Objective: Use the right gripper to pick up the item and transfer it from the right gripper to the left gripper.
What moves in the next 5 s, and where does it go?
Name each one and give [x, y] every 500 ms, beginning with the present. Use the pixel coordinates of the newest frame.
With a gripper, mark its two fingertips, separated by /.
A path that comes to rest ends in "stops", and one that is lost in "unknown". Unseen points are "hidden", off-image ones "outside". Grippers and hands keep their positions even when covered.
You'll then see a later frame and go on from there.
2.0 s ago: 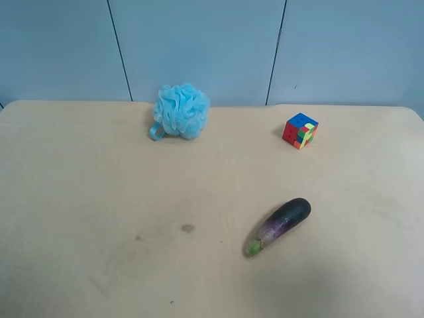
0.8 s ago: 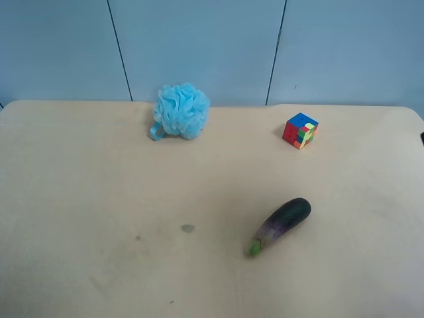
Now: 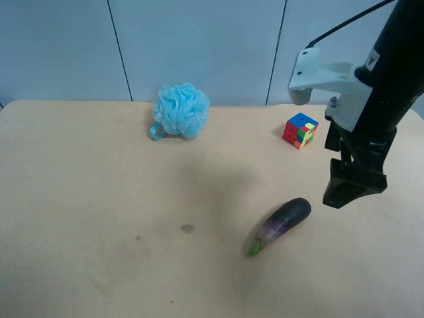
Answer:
purple eggplant: [280, 224] [280, 224] [280, 224] [280, 224] [280, 224] [280, 224] [280, 224] [280, 224] [280, 226] [282, 225] [279, 215]
right gripper: [330, 205]/[330, 148] [334, 225]/[319, 168] [344, 229]/[321, 173] [332, 223]/[303, 172] [319, 230]/[286, 182] [318, 243]/[281, 195] [311, 241]/[275, 197] [302, 239]/[271, 200] [297, 232]/[280, 210] [299, 230]/[283, 209] [301, 229]/[293, 204]

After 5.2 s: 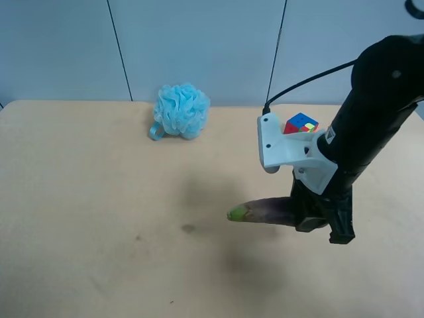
purple eggplant: [278, 211] [294, 216] [267, 182] [240, 165] [201, 172] [166, 186] [157, 194] [157, 194] [155, 195] [152, 195] [149, 194]
right gripper: [302, 229]/[297, 202] [317, 241]/[320, 211] [290, 211]/[296, 179] [266, 194]/[271, 162] [230, 200]/[233, 167] [200, 211]/[201, 176] [195, 219]/[195, 182] [194, 219]/[194, 182] [192, 220]/[192, 183] [185, 222]/[186, 184] [178, 221]/[180, 183]
left gripper: outside outside outside outside outside outside outside [72, 259]/[67, 165] [111, 252]/[107, 163] [129, 247]/[125, 161] [134, 236]/[131, 164]

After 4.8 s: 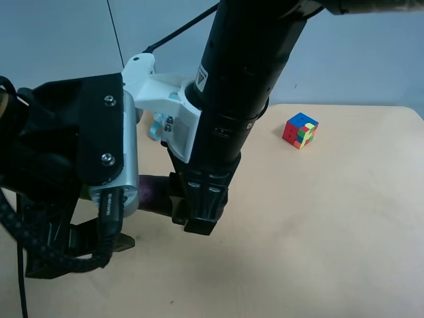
purple eggplant: [149, 194] [148, 193] [150, 195] [156, 193] [157, 193] [157, 193] [157, 193] [157, 193] [157, 193] [159, 190] [160, 188]
right gripper: [179, 222]/[181, 184] [178, 221]/[180, 182] [178, 224]/[181, 183] [173, 243]/[178, 166] [190, 242]/[196, 162] [216, 226]/[226, 145] [230, 208]/[247, 126] [287, 213]/[311, 127] [408, 299]/[414, 192] outside outside
left gripper: [134, 242]/[131, 160] [134, 227]/[131, 169] [134, 212]/[132, 180] [139, 210]/[137, 178] [140, 210]/[138, 178] [140, 210]/[138, 178] [140, 210]/[138, 178] [140, 210]/[138, 178] [140, 209]/[138, 177] [142, 207]/[139, 175] [144, 206]/[141, 173]

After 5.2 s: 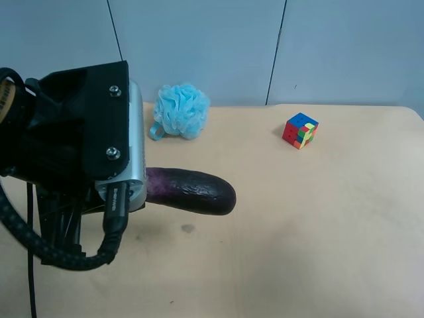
purple eggplant: [161, 187] [162, 185] [168, 174] [154, 138] [102, 104] [78, 121] [76, 158] [78, 173] [76, 187] stops
left gripper: [144, 205]/[142, 172] [146, 203]/[143, 171] [151, 193]/[148, 161] [142, 157]/[135, 131] [103, 120]/[90, 100] [82, 136]/[70, 118] [78, 171]/[67, 154] [85, 180]/[70, 164] [84, 174]/[58, 154] [48, 148]/[22, 117] outside

